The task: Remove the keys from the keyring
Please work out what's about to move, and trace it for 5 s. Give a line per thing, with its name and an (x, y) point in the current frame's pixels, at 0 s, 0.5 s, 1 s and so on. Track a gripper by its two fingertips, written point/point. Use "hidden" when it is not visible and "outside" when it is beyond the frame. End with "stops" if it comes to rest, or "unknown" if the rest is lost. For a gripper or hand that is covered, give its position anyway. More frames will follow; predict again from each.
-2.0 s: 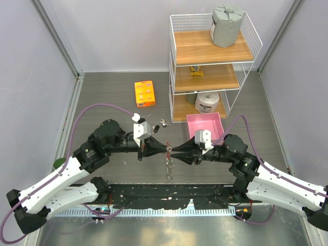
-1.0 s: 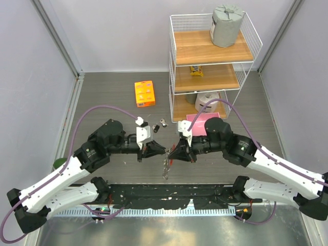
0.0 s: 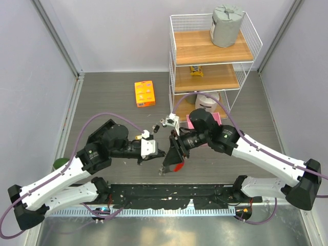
keyring bunch with red tag: (171, 166) (173, 166) (171, 164) (170, 164) (170, 162) (170, 157) (170, 154) (167, 154) (167, 154) (167, 153) (160, 153)
robot's left gripper: (164, 155)/(164, 155) (167, 156)/(167, 156) (166, 152)/(166, 153) (167, 154)/(167, 155) (166, 153)/(166, 153) (165, 144)/(165, 145) (162, 143)/(162, 143) stops
robot's right gripper: (164, 163)/(165, 159) (170, 157)/(171, 148) (173, 151)/(174, 146) (171, 152)/(171, 148) (176, 151)/(176, 147) (173, 150)/(174, 145) (166, 149)/(167, 146) (162, 149)/(163, 145) (162, 150)/(164, 146) (162, 149)/(164, 145) (163, 147)/(165, 143)

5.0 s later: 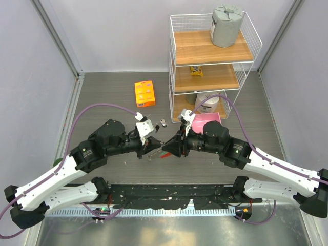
keyring bunch with red tag: (160, 153) (168, 155) (166, 155) (163, 155) (164, 154) (162, 154) (161, 151) (164, 156) (170, 162) (159, 153) (159, 153)
robot's right gripper: (163, 147)/(165, 143) (164, 148)/(166, 144) (163, 151)/(165, 146) (163, 150)/(165, 145) (162, 149)/(164, 145) (162, 148)/(163, 146) (162, 148)/(162, 148) (161, 154)/(161, 154) (170, 161)/(171, 155) (169, 158)/(170, 151) (172, 151)/(174, 143)

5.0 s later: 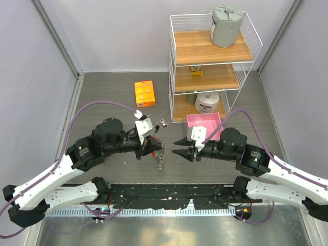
keyring bunch with red tag: (159, 153) (172, 157) (173, 157) (173, 159) (165, 155) (165, 153) (170, 156) (164, 152) (163, 154) (164, 159) (164, 159)
robot's right gripper: (173, 150)/(174, 143) (169, 156)/(169, 149) (170, 154)/(170, 146) (167, 152)/(167, 145) (168, 150)/(168, 150) (168, 149)/(168, 148) (172, 142)/(172, 142) (175, 142)/(176, 140) (174, 147)/(176, 141) (172, 150)/(173, 141) (169, 150)/(170, 142)

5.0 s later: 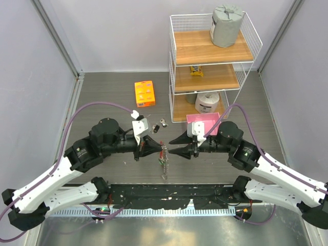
keyring bunch with red tag: (164, 159) (167, 160) (173, 152) (168, 157) (172, 152) (173, 152) (170, 156) (166, 159) (167, 161) (165, 163) (162, 163)
robot's right gripper: (169, 150)/(169, 143) (167, 149)/(167, 148) (172, 147)/(172, 147) (171, 147)/(171, 147) (171, 146)/(171, 146) (172, 146)/(172, 146) (171, 151)/(171, 151) (168, 154)/(168, 154) (167, 155)/(167, 155) (164, 155)/(164, 155) (165, 160)/(165, 154)

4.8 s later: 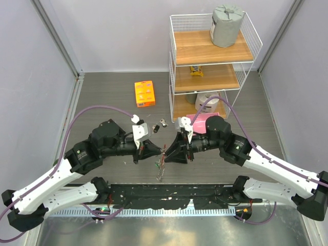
keyring bunch with red tag: (162, 163) (163, 163) (164, 164) (164, 163) (163, 157) (169, 161) (168, 161) (167, 159) (166, 158) (167, 158) (167, 160)
robot's right gripper: (165, 160)/(164, 155) (164, 157)/(164, 156) (162, 159)/(162, 159) (164, 165)/(163, 157) (169, 159)/(168, 150) (171, 157)/(172, 148) (168, 152)/(168, 147) (167, 154)/(167, 151) (166, 155)/(166, 151) stops

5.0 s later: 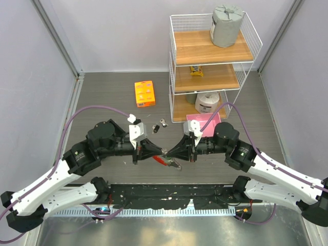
keyring bunch with red tag: (167, 160) (169, 162) (170, 162) (167, 159) (163, 155) (167, 159) (169, 162) (167, 160) (168, 162) (175, 167) (168, 167)
robot's right gripper: (167, 154)/(167, 154) (167, 156)/(167, 156) (167, 162)/(167, 161) (171, 160)/(172, 151) (168, 153)/(169, 146) (165, 155)/(165, 147) (163, 156)/(164, 147) (163, 152)/(163, 151) (163, 155)/(163, 155) (167, 164)/(167, 163) (165, 161)/(165, 159)

